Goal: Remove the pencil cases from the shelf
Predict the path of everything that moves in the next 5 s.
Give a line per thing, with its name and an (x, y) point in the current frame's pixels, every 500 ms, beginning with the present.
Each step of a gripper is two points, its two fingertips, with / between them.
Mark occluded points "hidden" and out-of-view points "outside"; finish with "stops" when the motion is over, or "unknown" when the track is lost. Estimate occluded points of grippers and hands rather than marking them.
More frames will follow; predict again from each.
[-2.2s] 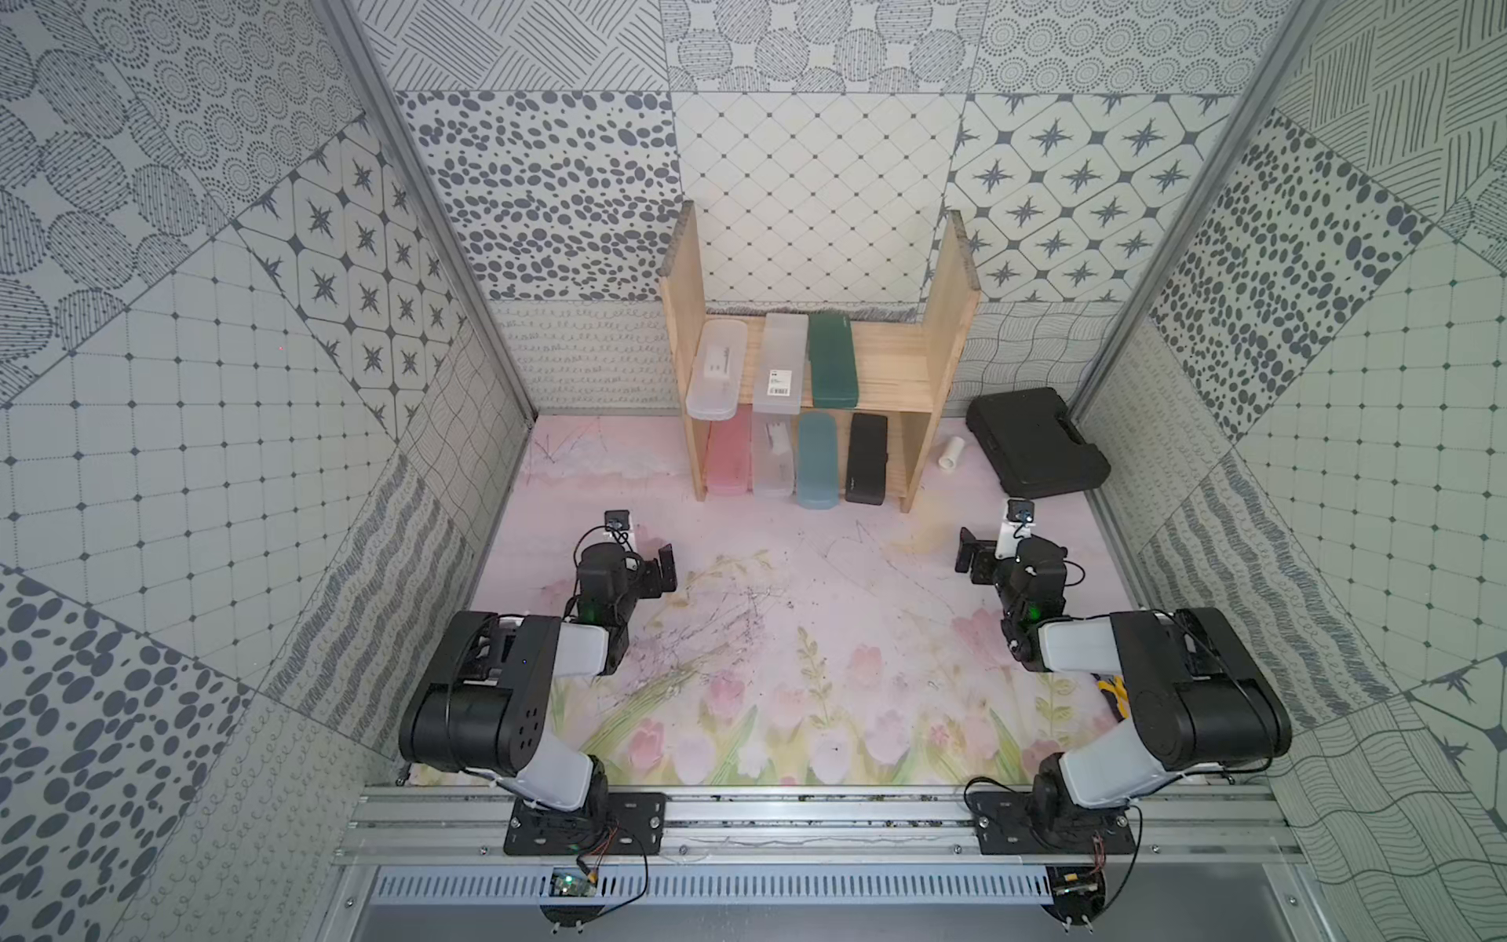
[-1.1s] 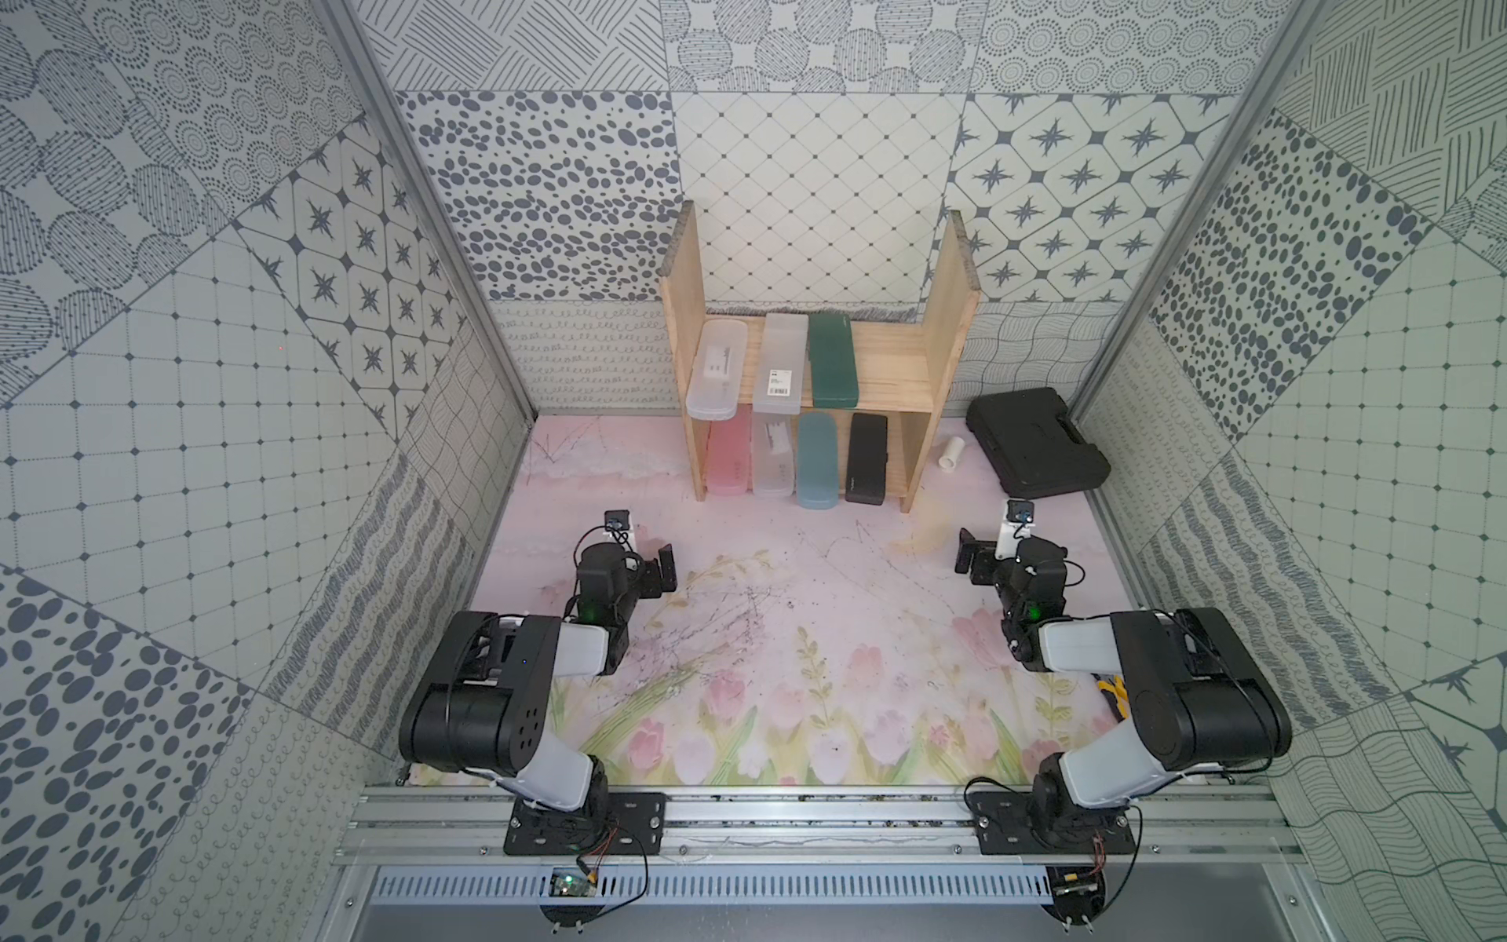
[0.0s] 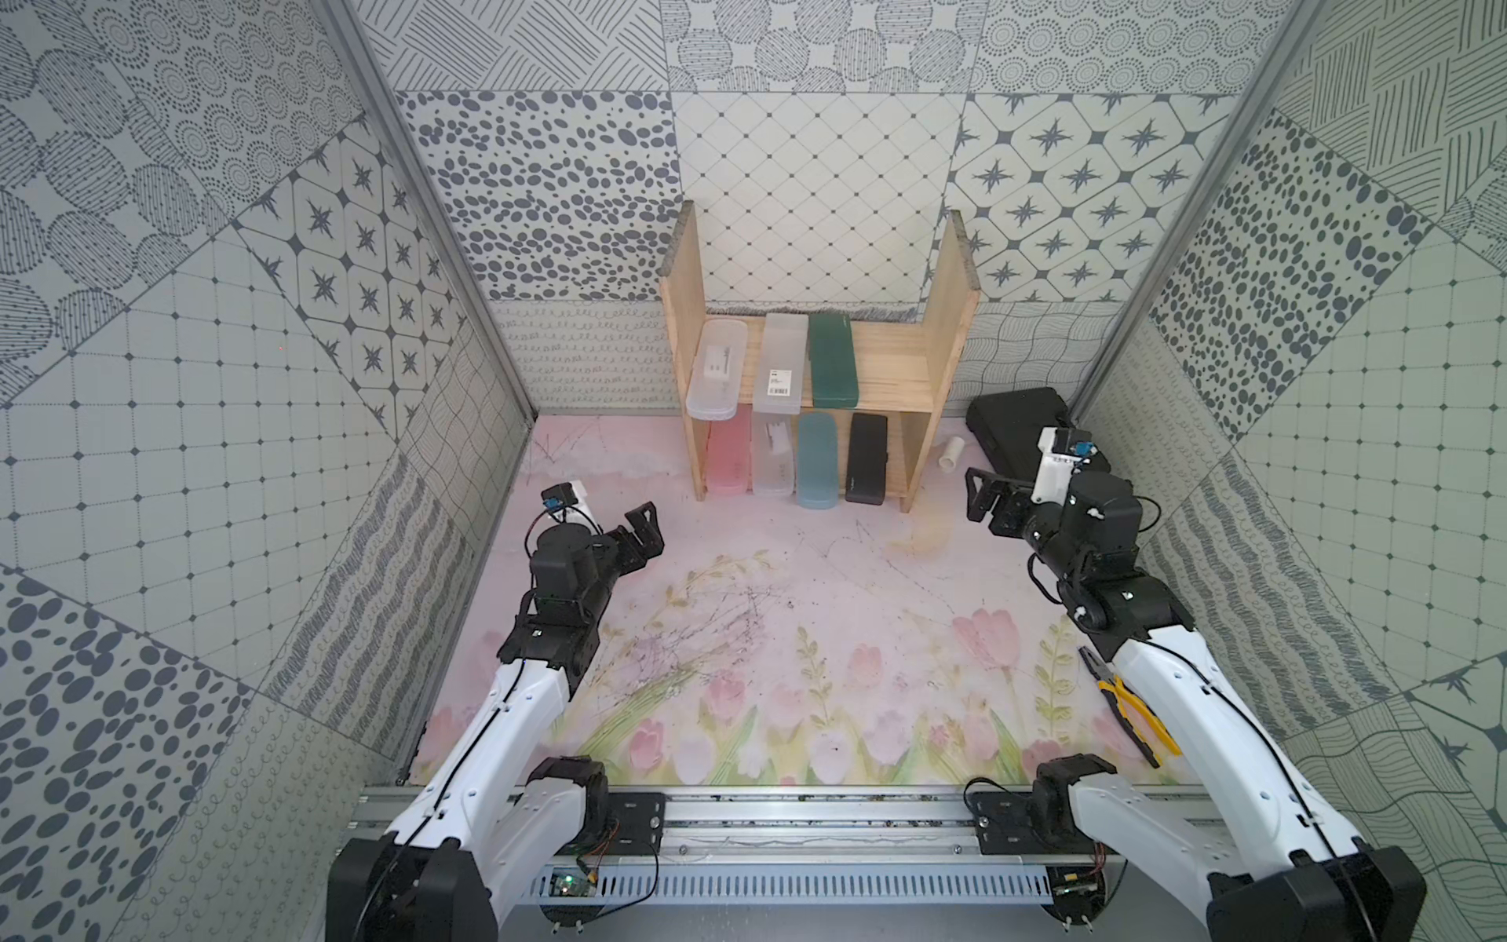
dark green pencil case: (831, 358) (831, 358) (831, 358) (831, 358) (831, 358) (831, 358) (831, 358) (831, 358) (867, 410) (902, 461) (923, 504)
robot's left gripper: (601, 528)/(652, 507) (636, 583)/(678, 558) (648, 589)/(687, 564) stops
robot's right gripper: (966, 473)/(1023, 481) (856, 462)/(915, 455) (820, 411)/(882, 403) (801, 384)/(860, 376) (801, 381)/(858, 373) (812, 386)/(867, 379) (815, 386)/(865, 379) (817, 383)/(861, 377) (838, 405)/(884, 398) (892, 473)/(940, 468) (913, 566)/(958, 564)

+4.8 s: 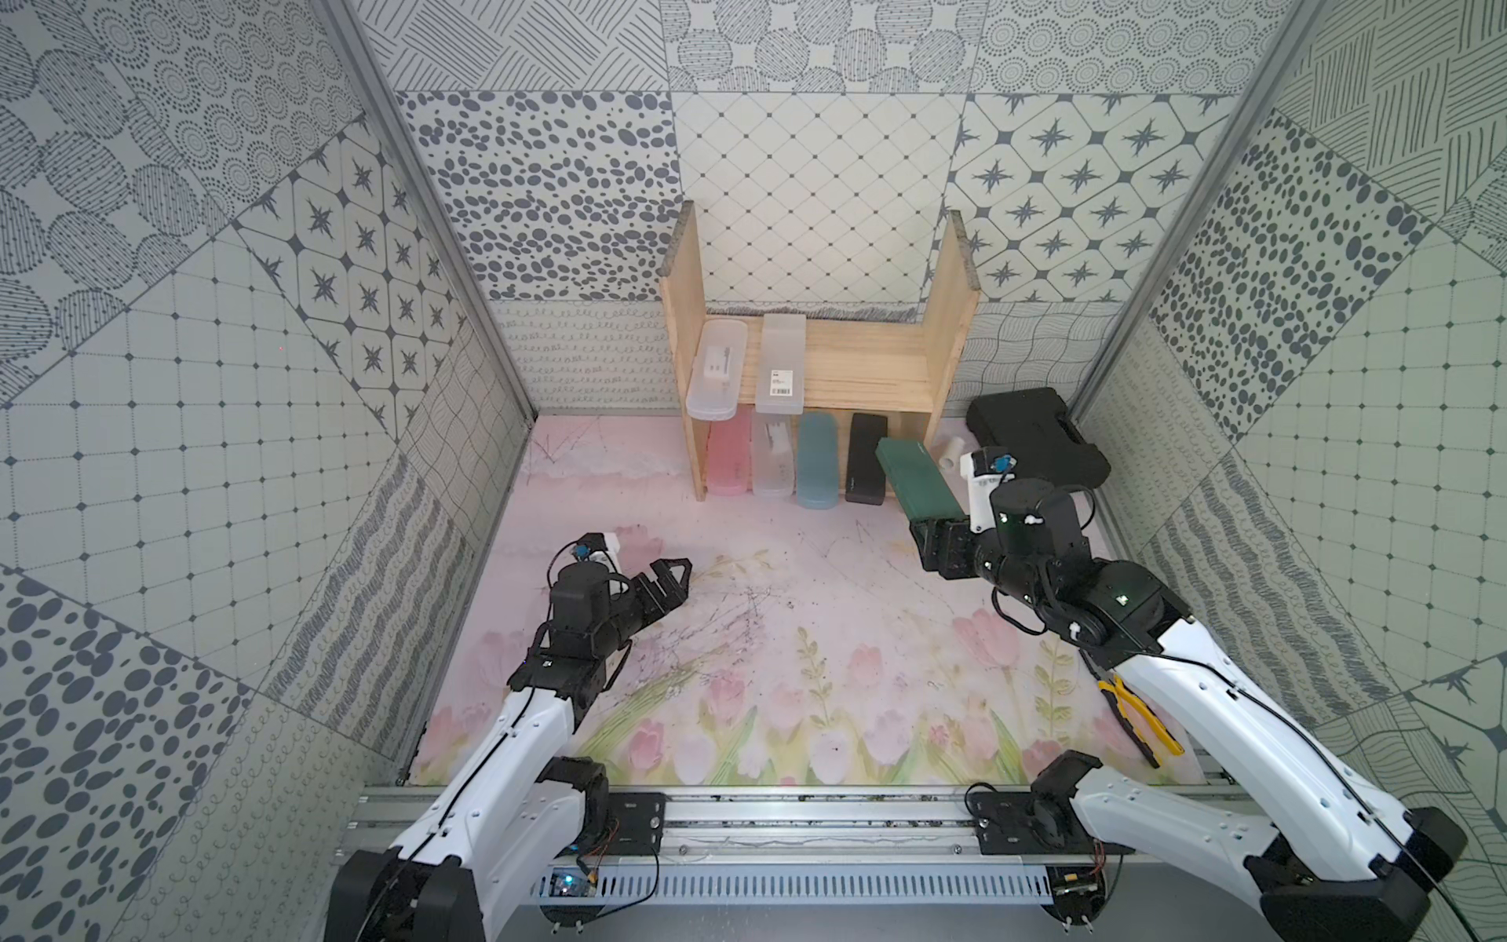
dark green pencil case: (923, 492) (922, 523) (921, 553) (921, 584) stops
robot's right gripper: (911, 524)/(957, 521) (921, 598)/(967, 597) (909, 598)/(952, 596) (906, 608)/(953, 605) (903, 607)/(954, 605) (861, 524)/(912, 527) (841, 489)/(889, 493) (847, 481)/(889, 485) (845, 480)/(883, 483) (847, 479)/(884, 481) (855, 496)/(894, 499)

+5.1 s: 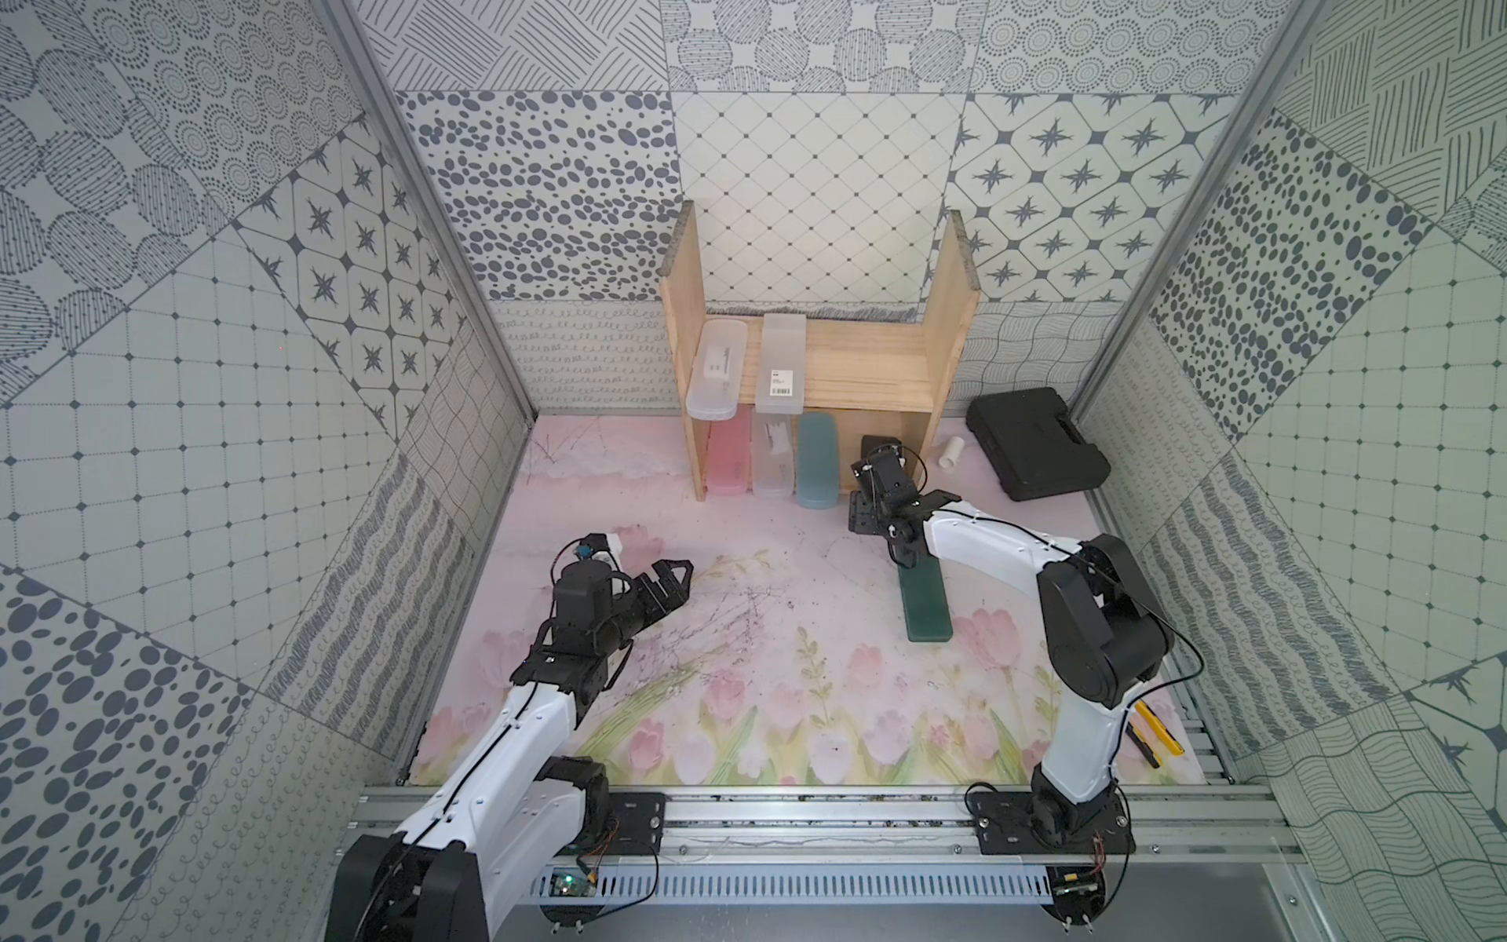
black pencil case: (878, 480) (881, 532) (874, 579) stops
robot's left gripper: (650, 592)/(690, 566) (650, 592)/(689, 566) (650, 591)/(689, 566) (650, 591)/(689, 565) (650, 591)/(689, 565) (649, 589)/(689, 564) (660, 555)/(702, 533) (718, 481)/(772, 467) (753, 413)/(816, 408) (757, 392)/(819, 400) (764, 382)/(819, 393)
robot's right gripper: (858, 507)/(898, 509) (865, 561)/(907, 561) (861, 606)/(903, 604) (857, 609)/(899, 608) (854, 610)/(896, 609) (850, 616)/(901, 614) (876, 567)/(934, 568) (904, 579)/(964, 571) stops

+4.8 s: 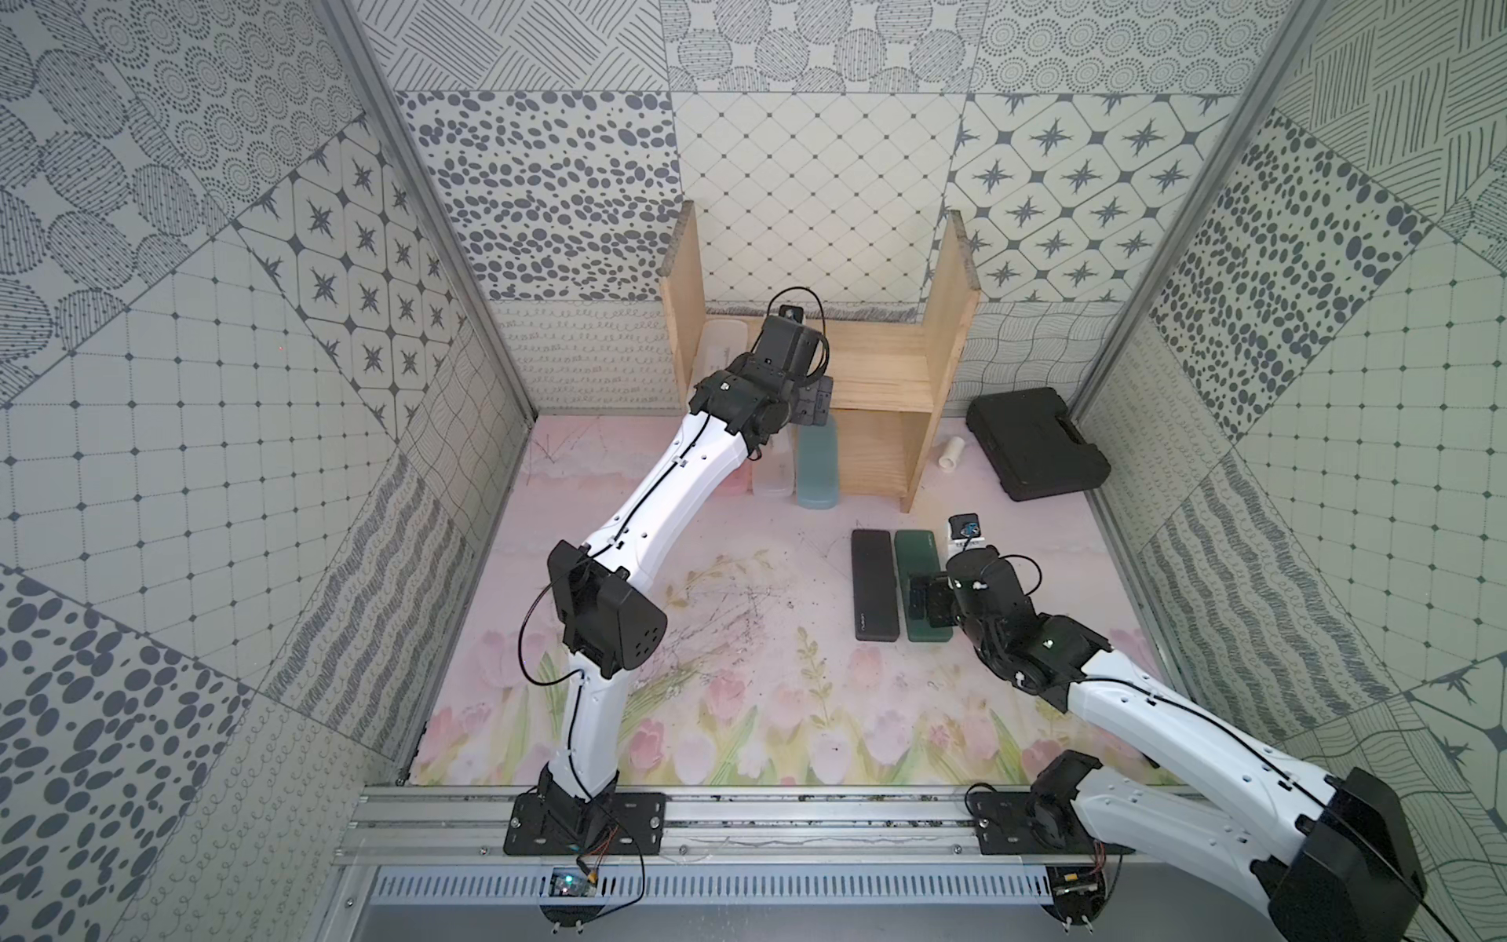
clear rectangular pencil case with label: (779, 363) (791, 363) (796, 367) (805, 429) (795, 512) (791, 565) (812, 577) (829, 582) stops
robot's left gripper: (761, 383)/(819, 393) (769, 380)/(817, 391) (769, 382)/(815, 392) (765, 443)/(815, 457) (754, 548)/(804, 562) (758, 596)/(805, 604) (788, 611)/(833, 616) (807, 615)/(852, 617) (801, 602)/(861, 600) (789, 522)/(860, 528) (720, 410)/(795, 414)

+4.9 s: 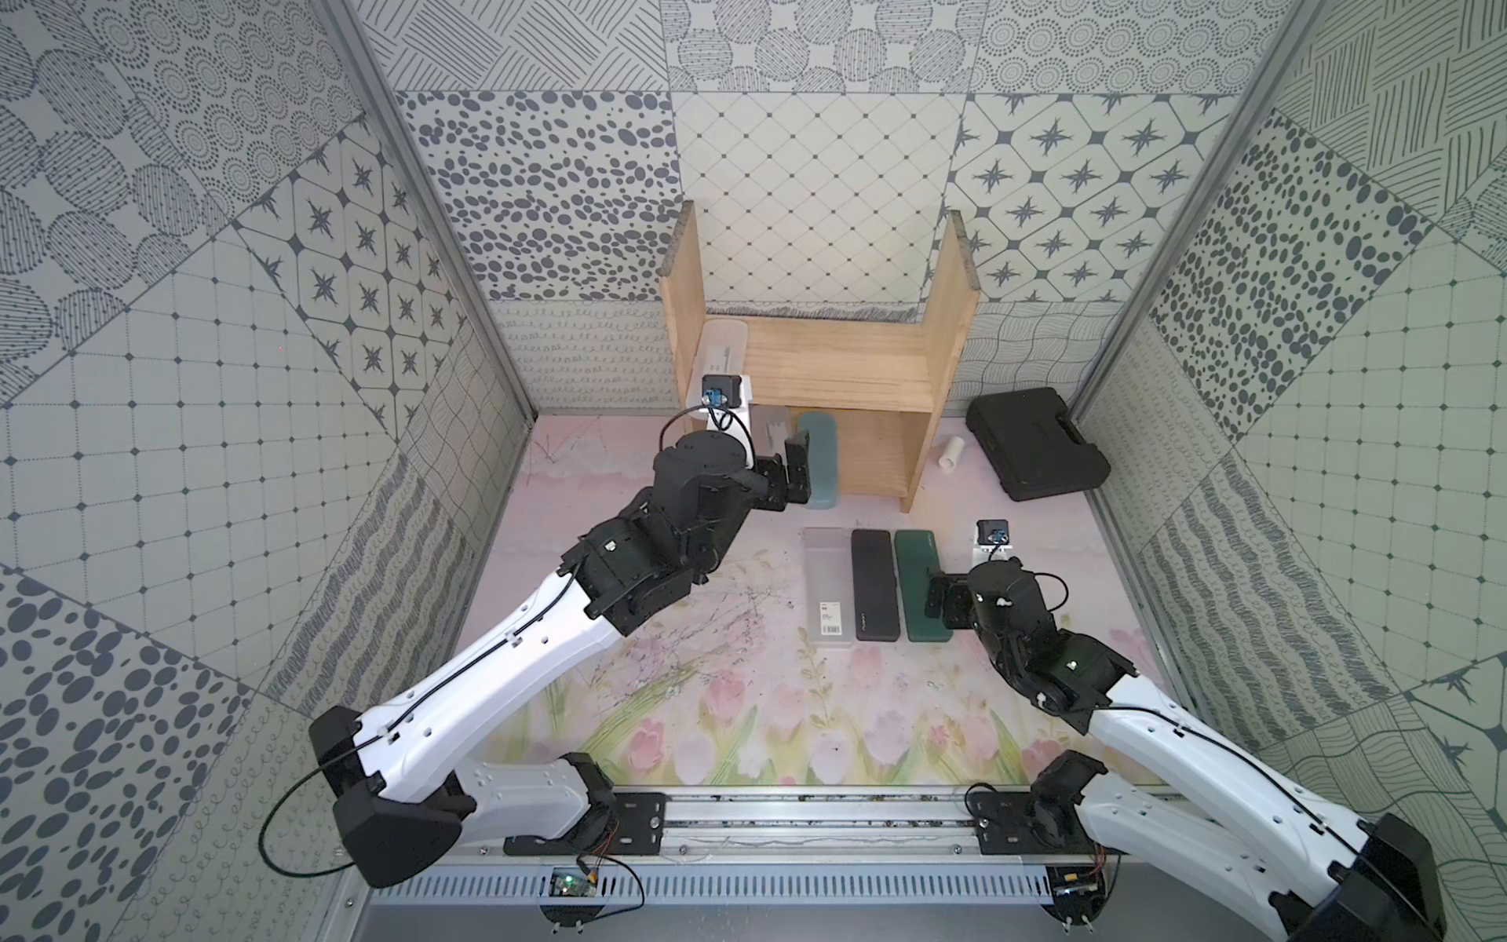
clear rounded pencil case: (718, 367) (718, 367) (718, 367) (718, 367) (718, 367) (718, 367) (721, 377) (728, 411) (746, 485) (755, 545) (768, 570)
robot's left gripper: (733, 430)/(807, 436) (676, 364)/(744, 363) (677, 385)/(737, 379) (681, 401)/(737, 396) (690, 405)/(746, 405) (696, 400)/(747, 404) (695, 402)/(744, 407) (692, 441)/(744, 447) (707, 527)/(760, 538) (719, 589)/(769, 601) (734, 607)/(781, 618)

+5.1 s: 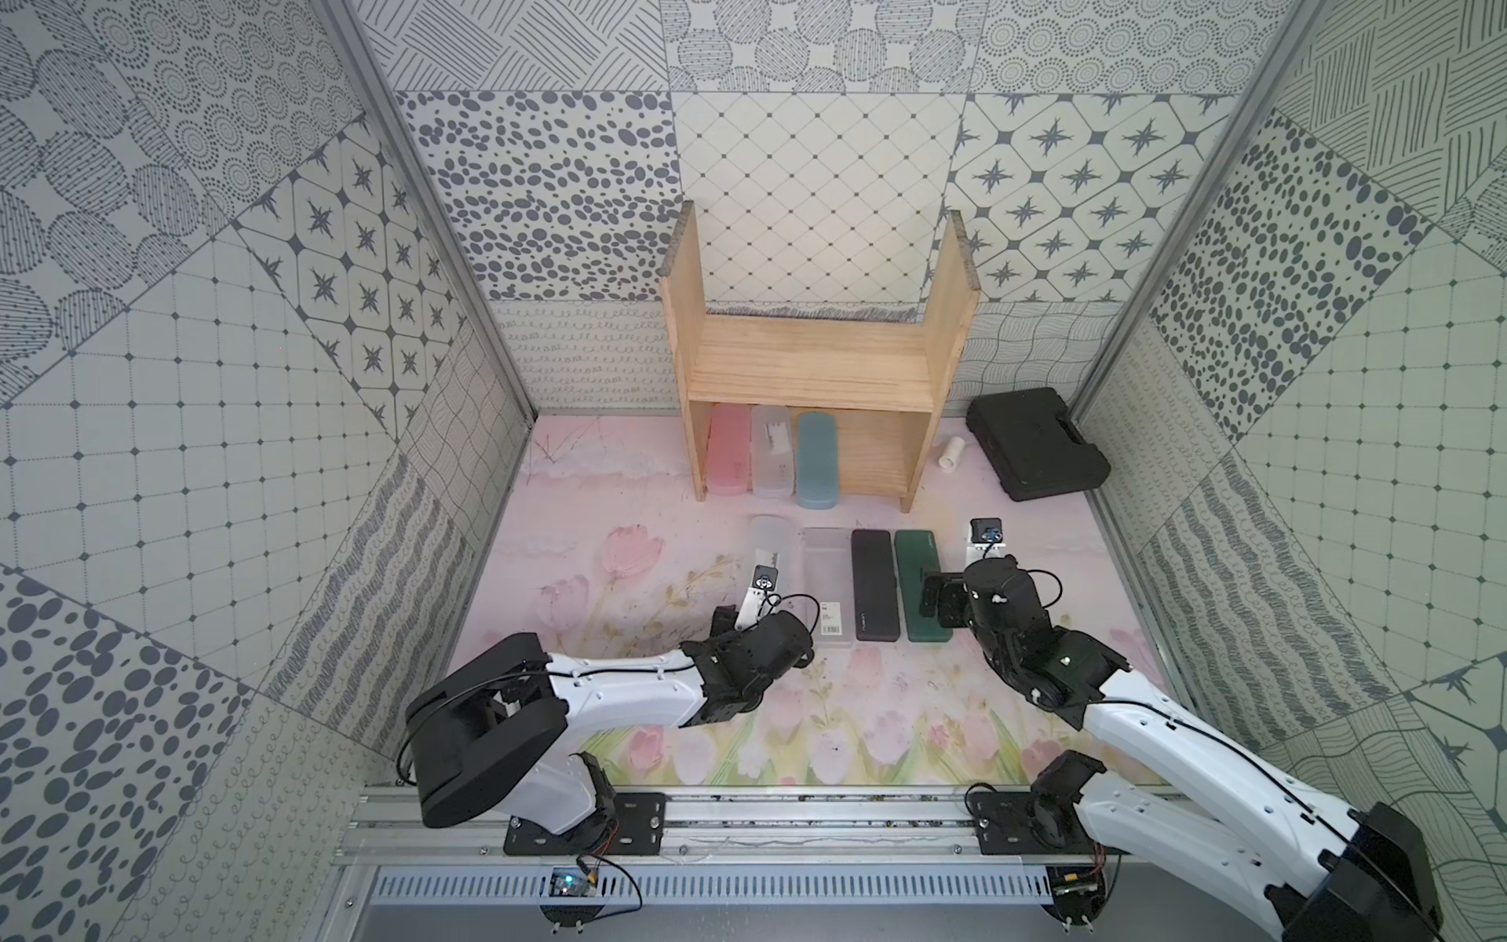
dark green pencil case: (923, 584) (923, 584) (944, 586) (972, 591) stops
black pencil case: (874, 584) (874, 584) (900, 586) (930, 589) stops
clear rectangular pencil case with label: (829, 584) (829, 584) (855, 584) (885, 586) stops
clear rounded pencil case: (770, 572) (782, 577) (810, 577) (841, 579) stops
robot's left gripper: (737, 609)/(783, 619) (756, 614)/(800, 623) (788, 613)/(833, 622) (819, 613)/(864, 623) (816, 617)/(861, 625) (813, 605)/(868, 613) (755, 565)/(816, 566) (676, 576)/(733, 570) (674, 587)/(731, 584) stops
robot's right gripper: (922, 569)/(984, 568) (923, 569)/(984, 568) (924, 569)/(986, 567) (933, 565)/(997, 566) (934, 566)/(998, 566) (932, 567)/(995, 567) (856, 546)/(913, 537) (804, 506)/(858, 499) (788, 488)/(839, 482) stops

